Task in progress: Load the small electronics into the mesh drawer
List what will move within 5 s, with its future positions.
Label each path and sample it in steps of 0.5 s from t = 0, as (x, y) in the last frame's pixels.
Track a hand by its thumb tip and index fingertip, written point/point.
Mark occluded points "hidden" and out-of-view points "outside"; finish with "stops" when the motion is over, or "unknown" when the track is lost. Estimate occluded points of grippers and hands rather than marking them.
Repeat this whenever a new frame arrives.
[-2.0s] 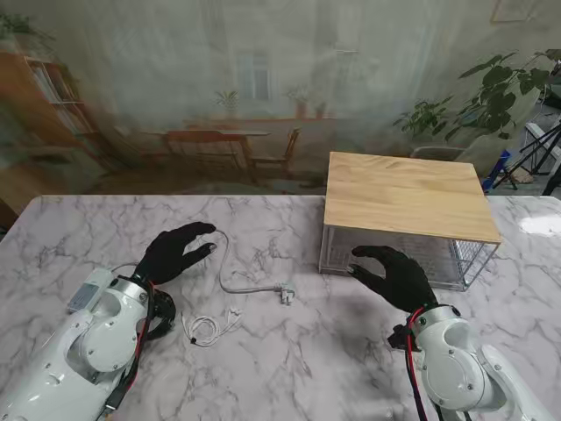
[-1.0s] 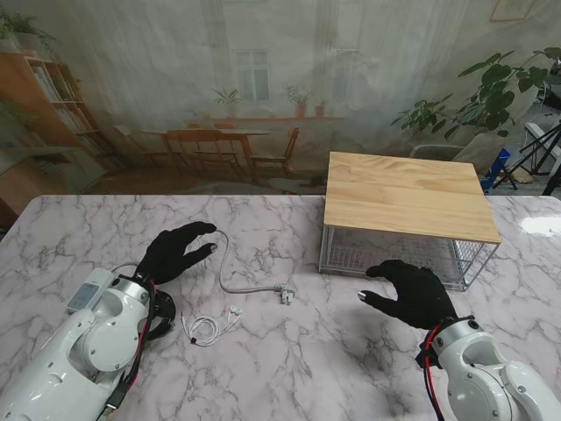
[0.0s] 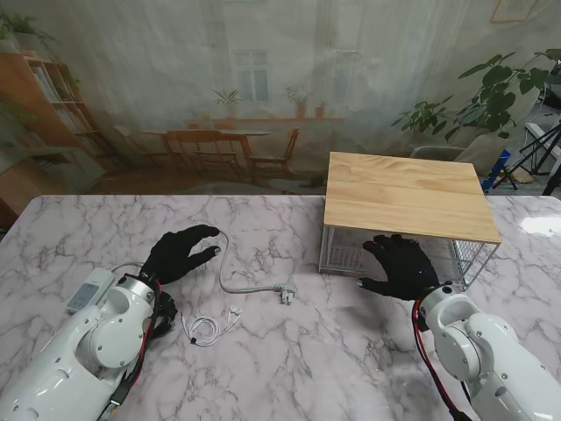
white wire mesh drawer: (399, 246) (399, 246) (400, 248) (400, 257) (401, 269) (401, 281) (404, 291) stops
right hand: (359, 282)/(364, 245) (367, 270)/(365, 246) (370, 262)/(364, 248) (367, 271)/(361, 258) (364, 287)/(357, 274) (359, 304)/(352, 292) (364, 318)/(357, 305) (359, 320)/(352, 308) (357, 319)/(354, 296) (355, 318)/(356, 284) (353, 294)/(357, 254)

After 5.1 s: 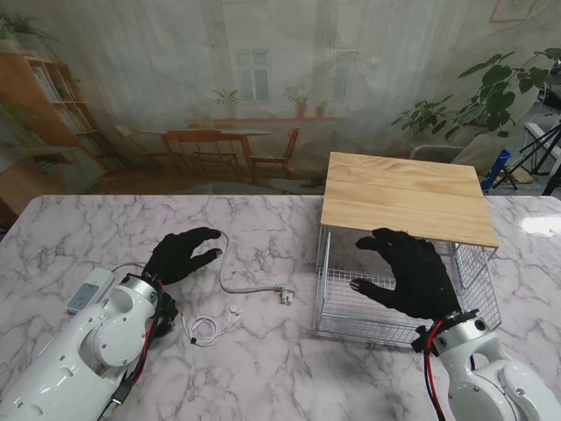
left hand: (220, 252)/(219, 234) (214, 250)/(213, 232) (157, 244)/(153, 224) (126, 263)/(114, 239) (120, 283)/(101, 253) (115, 299)/(90, 265) (109, 302)/(83, 266) (103, 304)/(76, 267) (102, 301)/(78, 275) (98, 294)/(84, 270) (100, 290)/(84, 266)
right hand: (352, 284)/(357, 244) (349, 260)/(359, 225) (352, 264)/(362, 231) stops

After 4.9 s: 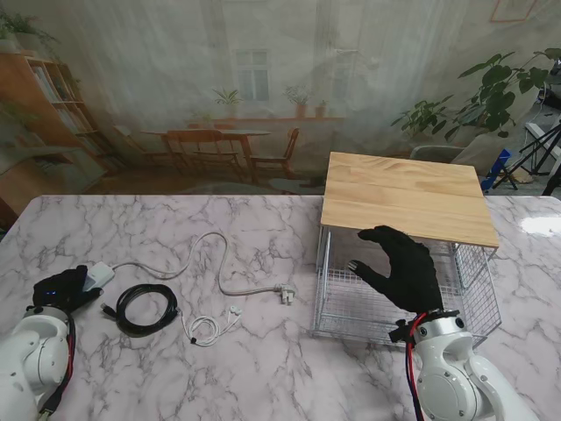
white power strip with cord: (89, 282) (83, 274) (77, 266) (122, 221) (166, 179) (231, 178) (262, 185) (267, 190) (271, 191) stops
left hand: (101, 291)/(85, 268) (95, 286)/(80, 258) (89, 281)/(75, 248) (129, 238)/(122, 202) (169, 198)/(167, 159) (234, 196)/(238, 157) (263, 203)/(269, 162) (266, 210)/(276, 167) (267, 213)/(278, 169) stops
right hand: (350, 265)/(359, 234) (350, 264)/(360, 234) (351, 263)/(360, 233) (338, 263)/(345, 223) (325, 265)/(329, 210) (300, 245)/(306, 179) (288, 230)/(295, 160) (275, 223)/(281, 160) stops

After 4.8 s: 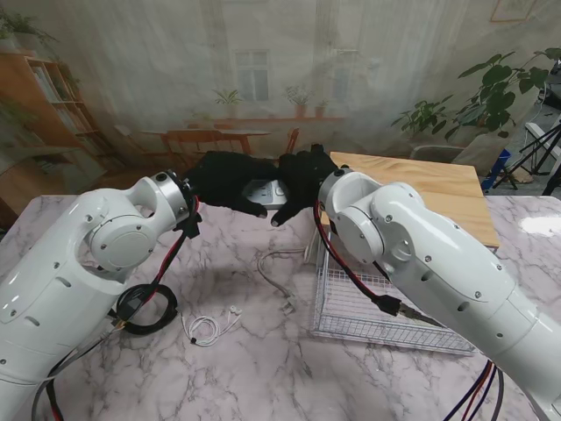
white power strip with cord: (269, 193) (274, 191) (274, 194) (275, 195) (276, 195) (279, 192) (283, 185) (273, 175) (259, 171) (255, 169) (262, 168)
left hand: (265, 215)/(277, 170) (272, 211)/(284, 170) (265, 215)/(278, 175) (262, 217)/(274, 176) (264, 217)/(275, 175) (268, 211)/(278, 170) (254, 195)/(260, 157) (241, 239)/(256, 199) (270, 258)/(290, 215) (289, 260)/(302, 217) (282, 259)/(288, 228)
right hand: (273, 223)/(280, 161) (280, 222)/(286, 167) (282, 224)/(287, 171) (283, 223)/(286, 174) (280, 223)/(283, 176) (277, 221)/(285, 174) (279, 214)/(291, 167) (270, 204)/(283, 155) (256, 200)/(270, 150) (253, 199)/(267, 149) (259, 197)/(273, 147)

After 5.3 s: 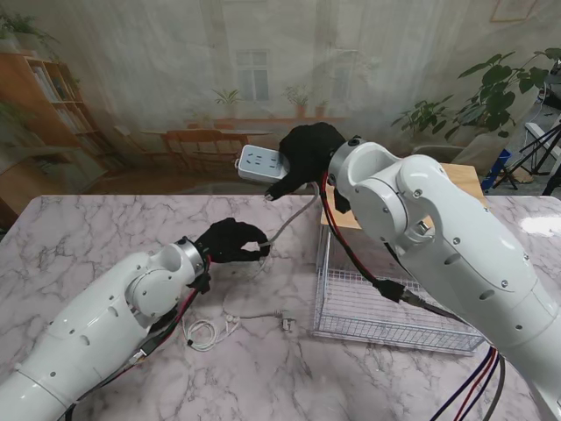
white power strip with cord: (270, 167) (281, 178) (291, 191) (294, 201) (292, 208) (290, 207) (290, 194) (293, 175) (291, 181) (287, 212) (266, 238)
coiled white earphones: (208, 332) (205, 340) (201, 348) stops
left hand: (264, 257)/(266, 241) (246, 248)/(250, 236) (226, 239)/(234, 230) (225, 217)/(233, 210) (228, 195)/(238, 189) (230, 190)/(241, 185) (235, 203)/(245, 198) (240, 228)/(249, 223) (238, 229)/(247, 224) (237, 209)/(247, 203) (247, 180)/(258, 175)
right hand: (267, 196)/(281, 146) (279, 206)/(289, 158) (292, 216)/(297, 170) (295, 226)/(299, 180) (292, 232)/(295, 187) (290, 232)/(293, 186) (290, 220)/(297, 175) (290, 202)/(303, 157) (289, 208)/(300, 162) (289, 236)/(291, 191) (269, 263)/(270, 216)

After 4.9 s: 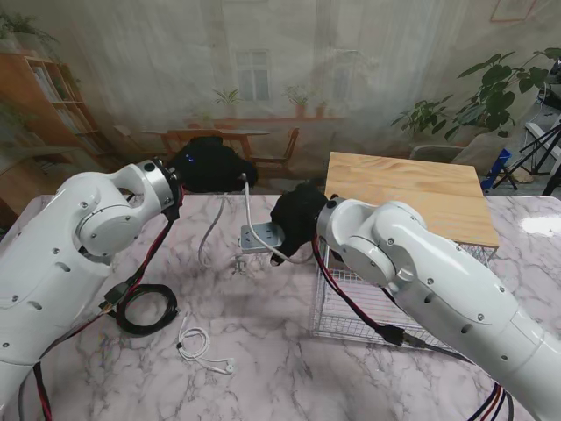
white power strip with cord: (270, 237) (252, 239) (251, 227) (262, 202) (274, 181) (278, 170) (293, 157) (300, 169) (295, 195) (278, 220) (264, 229)
left hand: (245, 182)/(256, 176) (258, 175)/(269, 171) (271, 182)/(282, 178) (268, 195)/(279, 186) (268, 211)/(282, 198) (277, 221)/(281, 204) (255, 236)/(259, 226) (238, 245)/(243, 236) (227, 234)/(237, 227) (237, 208)/(248, 203) (256, 192)/(266, 187)
right hand: (273, 261)/(273, 215) (253, 268)/(259, 217) (246, 256)/(262, 205) (251, 232)/(275, 182) (262, 210)/(291, 166) (263, 203)/(296, 157) (282, 187)/(313, 146) (292, 194)/(317, 156) (291, 218)/(308, 179) (276, 243)/(289, 201) (262, 253)/(273, 209)

